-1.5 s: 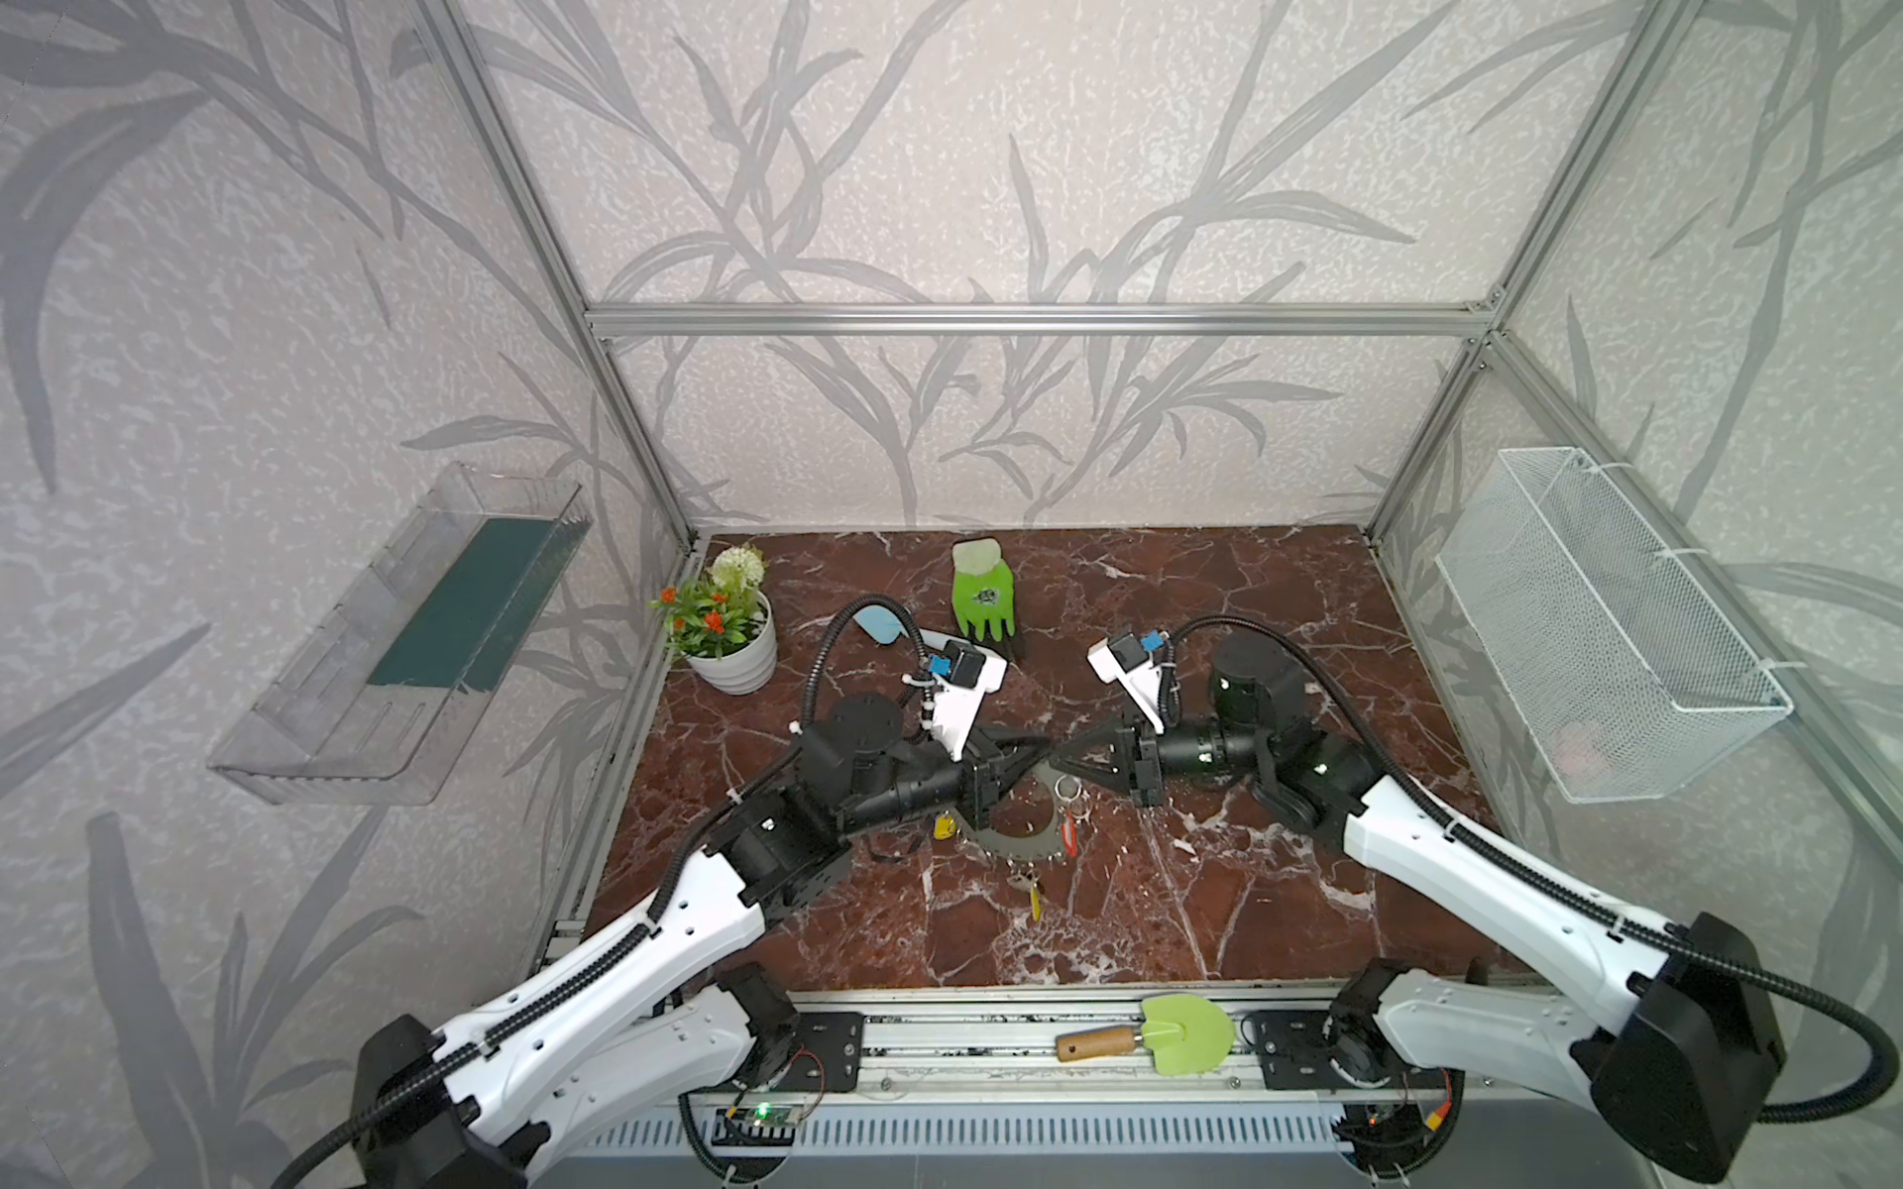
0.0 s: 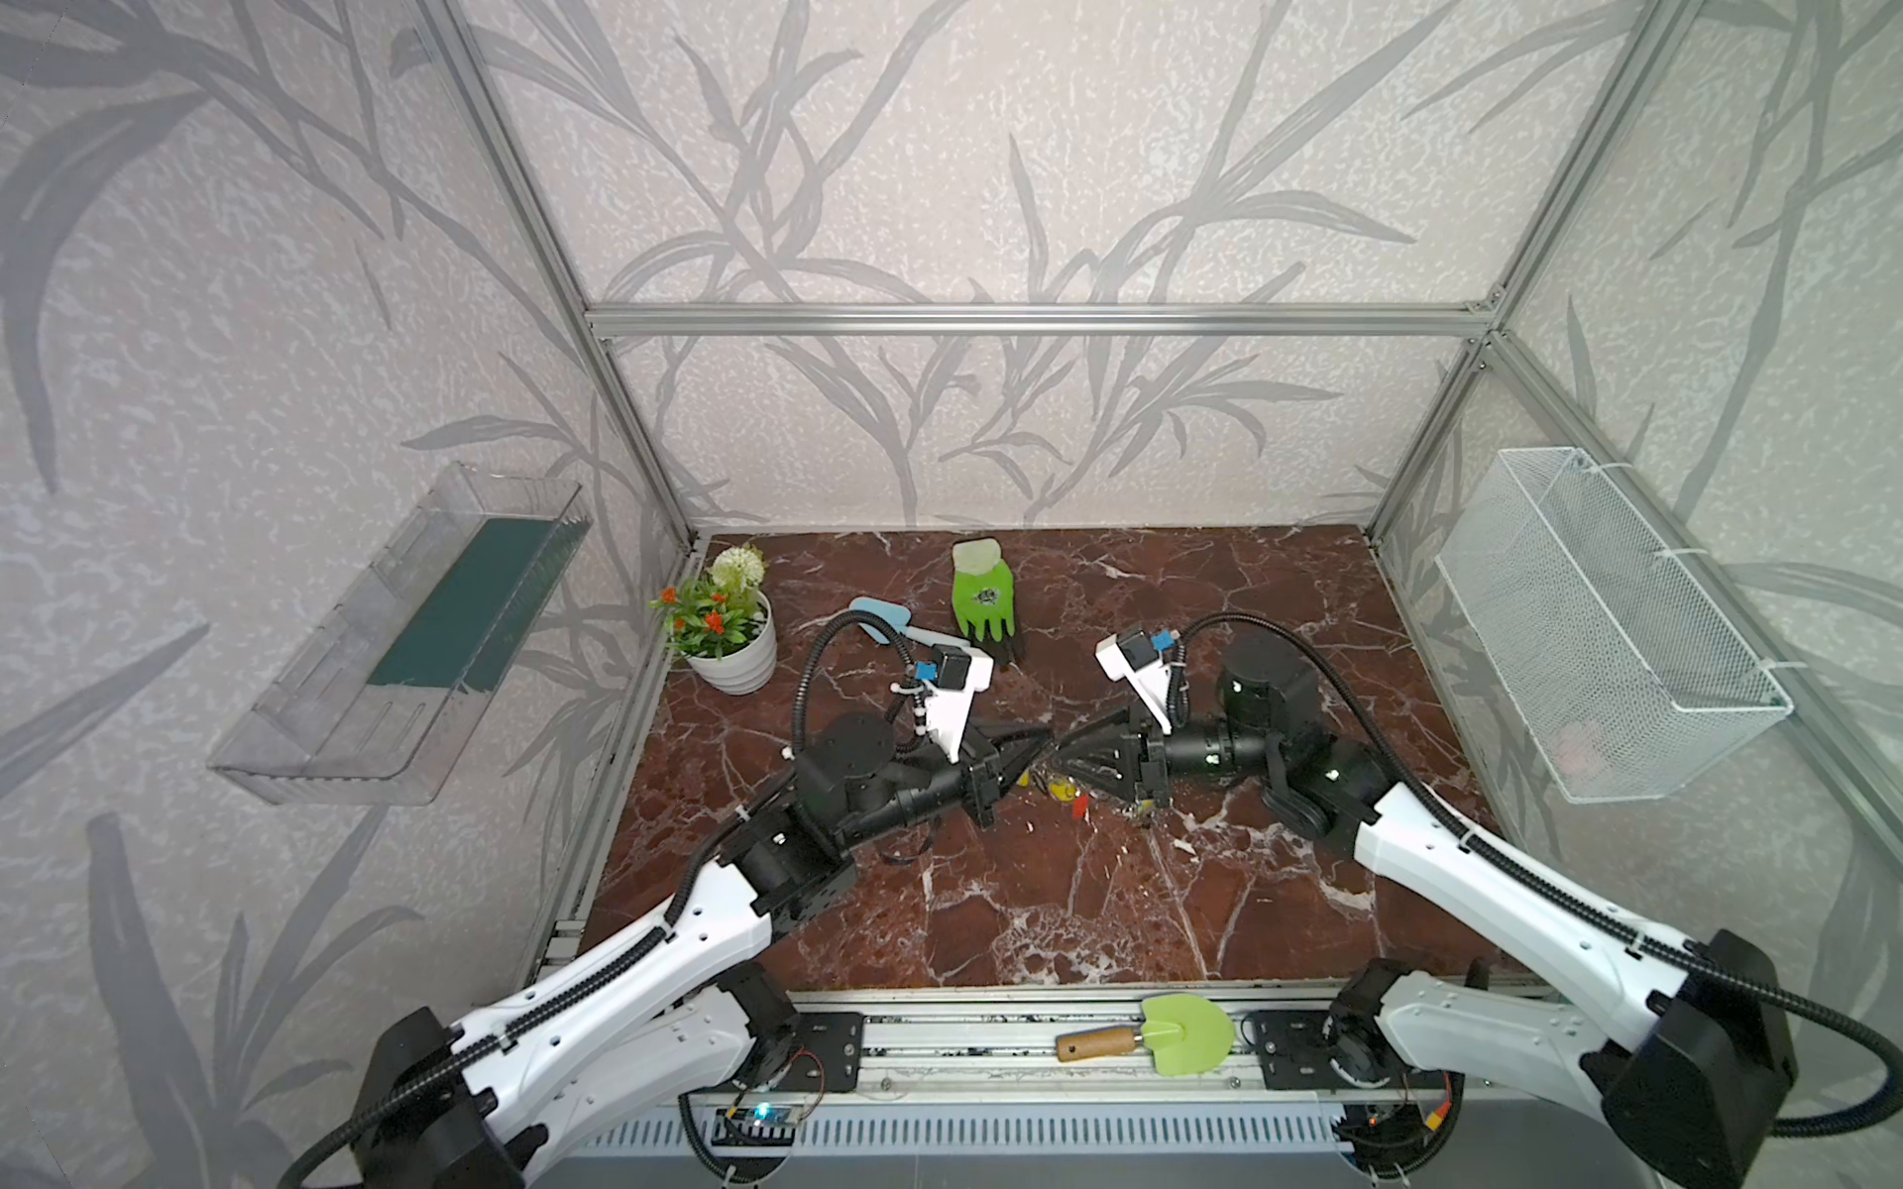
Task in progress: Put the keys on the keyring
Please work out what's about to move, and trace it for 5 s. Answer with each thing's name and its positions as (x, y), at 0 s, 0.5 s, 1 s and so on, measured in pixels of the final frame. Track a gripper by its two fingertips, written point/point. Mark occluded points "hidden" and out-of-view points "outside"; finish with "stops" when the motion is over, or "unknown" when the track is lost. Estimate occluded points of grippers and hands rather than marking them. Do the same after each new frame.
metal keyring with tagged keys: (1065, 779) (1054, 789) (1035, 779) (1021, 763) (1043, 759) (1060, 755) (1047, 773) (1047, 769) (1050, 754) (1051, 756) (1060, 771)
robot's left gripper: (1052, 733)/(1052, 733) (1039, 720)/(1039, 720) (1028, 707)/(1028, 707) (1022, 702)/(1022, 702) (1027, 707)/(1027, 707) stops
robot's right gripper: (1049, 760)/(1051, 745) (1045, 751)/(1047, 736) (1042, 745)/(1043, 731) (1046, 745)/(1046, 730) (1056, 732)/(1061, 716) (1051, 742)/(1056, 725) (1085, 703)/(1091, 691) (1062, 742)/(1069, 728) (1055, 752)/(1061, 739) (1050, 741)/(1051, 737) (1062, 737)/(1062, 736)

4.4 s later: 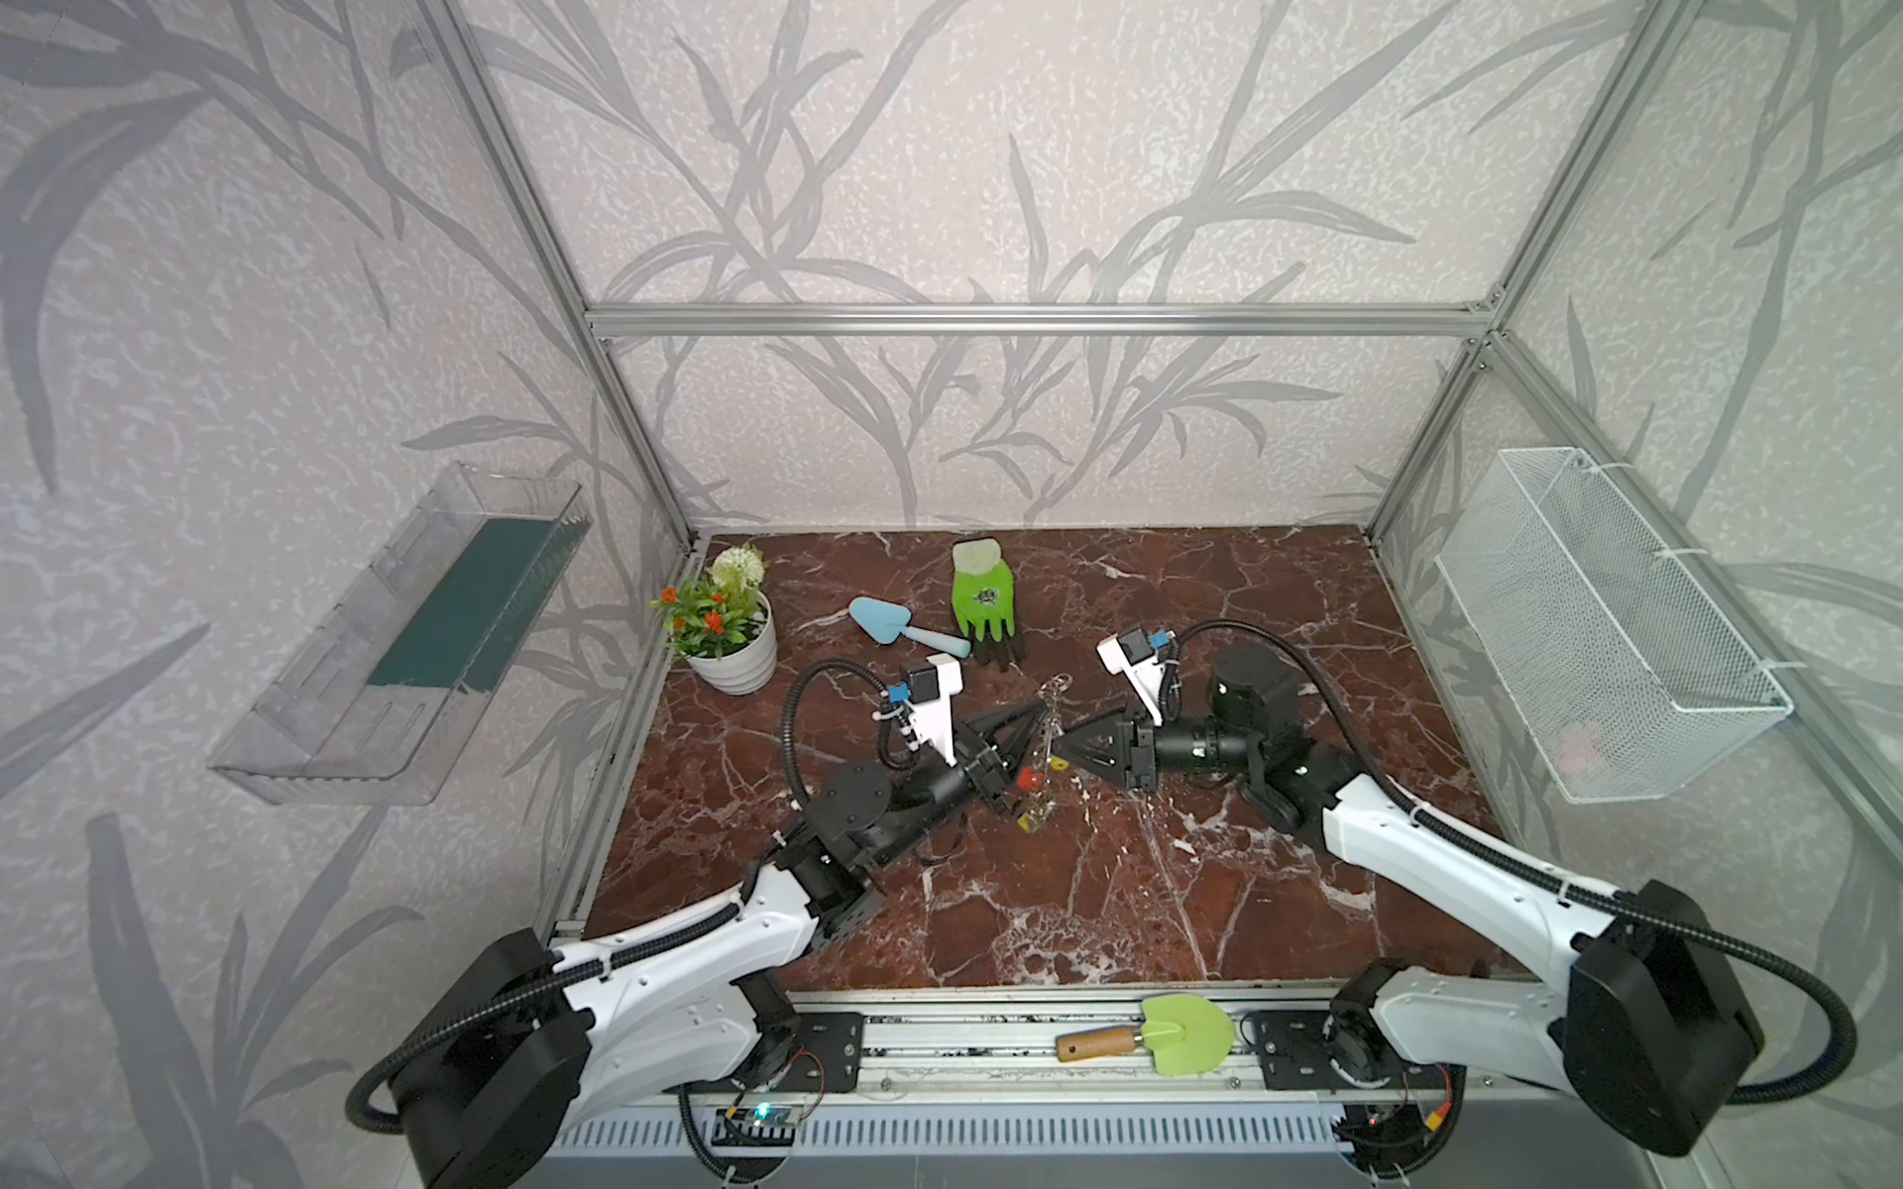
robot's left gripper: (1043, 704)/(1043, 704) (1039, 710)/(1039, 710) (1046, 715)/(1046, 715) (1047, 716)/(1047, 716) (1033, 719)/(1033, 719) (1027, 718)/(1027, 719) (1044, 701)/(1044, 701) (1096, 677)/(1120, 682) (918, 640)/(990, 637) (710, 720)/(783, 685) (714, 716)/(782, 694)
robot's right gripper: (1049, 745)/(1052, 737) (1059, 737)/(1059, 737) (1062, 735)/(1062, 735) (1064, 735)/(1064, 735) (1069, 731)/(1070, 730) (1067, 732)/(1077, 720) (1109, 696)/(1155, 680) (1162, 691)/(1218, 691) (1216, 669)/(1286, 678) (1246, 680)/(1323, 689) (1234, 701)/(1307, 701)

